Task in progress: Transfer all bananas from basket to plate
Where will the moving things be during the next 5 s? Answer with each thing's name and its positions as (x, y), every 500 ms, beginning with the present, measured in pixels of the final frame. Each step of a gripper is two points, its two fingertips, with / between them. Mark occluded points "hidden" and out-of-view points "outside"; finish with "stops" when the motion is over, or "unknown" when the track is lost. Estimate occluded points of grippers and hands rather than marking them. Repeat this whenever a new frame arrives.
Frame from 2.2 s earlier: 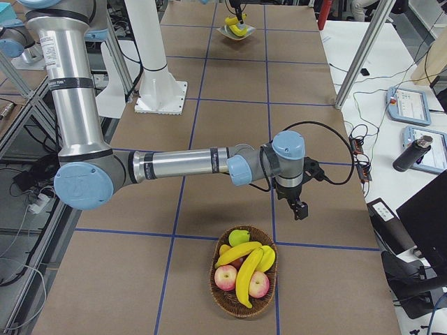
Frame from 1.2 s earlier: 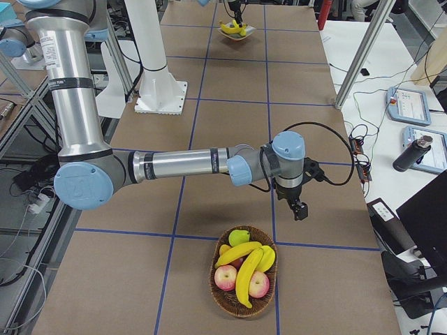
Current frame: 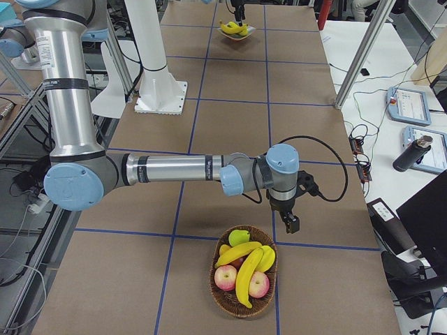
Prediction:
shorter yellow banana: (237, 253) (237, 253) (237, 253) (237, 253) (237, 253) (240, 251) (246, 246) (254, 238) (263, 223) (271, 188) (280, 153)
robot's left gripper: (244, 22)/(241, 28) (245, 21)/(242, 27) (245, 21)/(242, 26) (245, 21)/(242, 26) (246, 21)/(242, 26) (246, 21)/(242, 26) (246, 21)/(242, 26) (246, 21)/(242, 26) (246, 21)/(243, 27) (250, 23)/(247, 28) (259, 25)/(256, 27)
robot's right gripper: (273, 213)/(287, 233) (248, 233)/(261, 254) (233, 243)/(243, 265) (232, 244)/(241, 263) (231, 245)/(239, 262) (234, 248)/(240, 259) (238, 244)/(243, 253) (245, 237)/(250, 246) (263, 223)/(269, 232) (279, 193)/(284, 202) (281, 149)/(286, 157)

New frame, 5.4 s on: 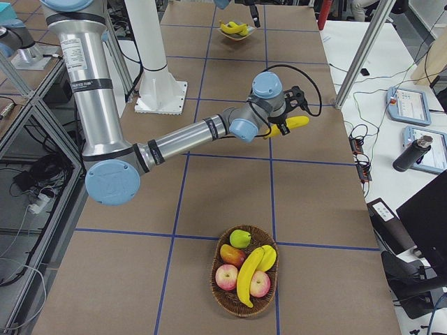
shorter yellow banana: (287, 125) (276, 96) (264, 69) (256, 60) (252, 54) (249, 47) (247, 44) (248, 45) (249, 45) (244, 42) (240, 38)
robot's left gripper: (257, 32)/(256, 30) (250, 40)/(250, 34) (248, 43)/(250, 37) (250, 44)/(255, 37) (250, 46)/(255, 38) (250, 49)/(255, 41) (251, 50)/(253, 46) (251, 50)/(253, 47) (252, 52)/(254, 49) (250, 51)/(253, 48) (248, 42)/(250, 40)
robot's right gripper: (279, 117)/(283, 125) (270, 92)/(274, 100) (259, 71)/(262, 78) (245, 58)/(248, 65) (238, 51)/(241, 58) (236, 48)/(239, 55) (236, 47)/(239, 54) (232, 42)/(238, 54) (244, 52)/(251, 68) (273, 90)/(280, 106) (284, 126)/(293, 142)

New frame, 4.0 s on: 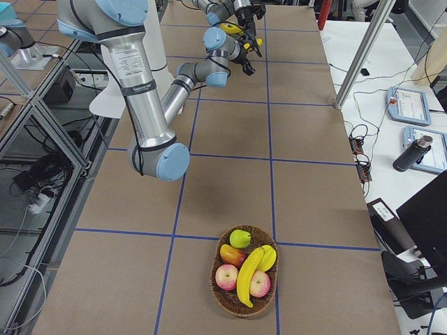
shorter yellow banana: (249, 45) (244, 42) (240, 38) (242, 33) (242, 28) (242, 22) (241, 18) (240, 21) (237, 25) (234, 28) (234, 29)
robot's left gripper: (252, 53)/(254, 49) (250, 50)/(252, 48) (248, 42)/(250, 40) (249, 36)/(250, 36) (250, 31)/(251, 33) (248, 23)/(248, 26) (246, 20)/(246, 24) (246, 24)/(247, 28) (244, 24)/(245, 29) (239, 28)/(240, 33) (239, 29)/(240, 34)
robot's right gripper: (245, 53)/(252, 69) (273, 91)/(280, 107) (284, 127)/(293, 143) (284, 157)/(297, 173) (283, 168)/(295, 184) (281, 170)/(294, 187) stops

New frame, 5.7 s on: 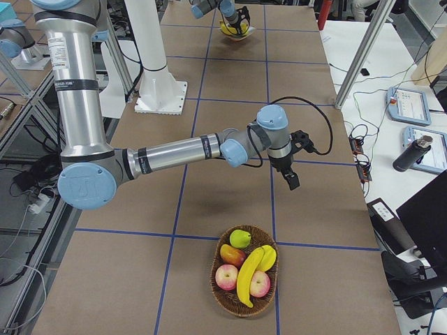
long yellow banana: (247, 276) (247, 276) (247, 276) (247, 276) (247, 276) (247, 276) (247, 276) (247, 276) (250, 274) (255, 270) (260, 265)
robot's left gripper: (239, 30)/(241, 35) (240, 27)/(242, 36) (244, 27)/(245, 39) (244, 33)/(245, 44) (243, 36)/(243, 46) stops
robot's right gripper: (281, 171)/(293, 188) (281, 171)/(293, 187) (280, 171)/(293, 188) (275, 182)/(288, 199) (264, 211)/(281, 228) (258, 241)/(277, 257) (245, 253)/(263, 270) (243, 256)/(259, 271) (247, 256)/(260, 268) (253, 255)/(262, 262) (261, 247)/(270, 254)

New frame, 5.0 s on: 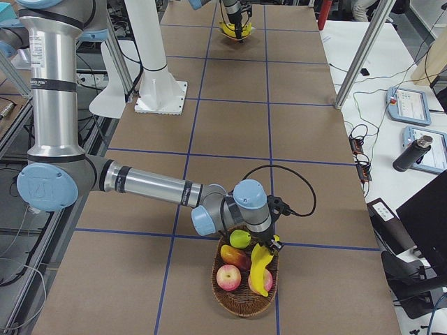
long yellow banana: (260, 267) (275, 227) (280, 184) (277, 137) (274, 102) (268, 83) (262, 71) (253, 66) (245, 62) (242, 59) (240, 56)
robot's left gripper: (241, 35)/(241, 44) (241, 35)/(241, 45) (242, 36)/(242, 45) (244, 37)/(244, 45) (245, 44)/(242, 48) (237, 49)/(231, 46) (228, 54)/(221, 49) (230, 53)/(223, 48) (234, 53)/(228, 48) (236, 55)/(230, 51) (237, 56)/(231, 52)
robot's right gripper: (260, 247)/(270, 254) (284, 218)/(293, 225) (289, 171)/(295, 180) (287, 132)/(290, 141) (286, 93)/(285, 102) (280, 74)/(276, 82) (276, 68)/(271, 75) (269, 62)/(263, 69) (259, 61)/(253, 67) (252, 59)/(246, 65) (250, 55)/(245, 60)

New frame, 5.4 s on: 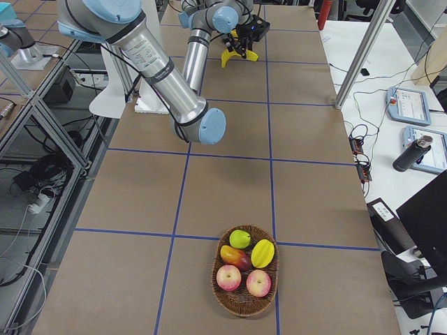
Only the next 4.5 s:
long yellow banana: (238, 54) (237, 55) (236, 56) (236, 54) (236, 52) (237, 45) (241, 34) (244, 24) (242, 22) (239, 20)
robot's left gripper: (237, 56)/(231, 53) (236, 57)/(233, 55) (236, 57)/(234, 55) (237, 58)/(235, 57) (238, 59)/(236, 59) (242, 47)/(241, 48) (241, 33)/(240, 34) (242, 23)/(238, 25) (249, 17)/(244, 20) (240, 19)/(235, 21)
robot's right gripper: (250, 53)/(245, 59) (249, 50)/(244, 56) (252, 47)/(245, 58) (259, 60)/(254, 74) (274, 89)/(274, 103) (283, 119)/(289, 134) (283, 158)/(293, 176) (278, 174)/(289, 194) stops

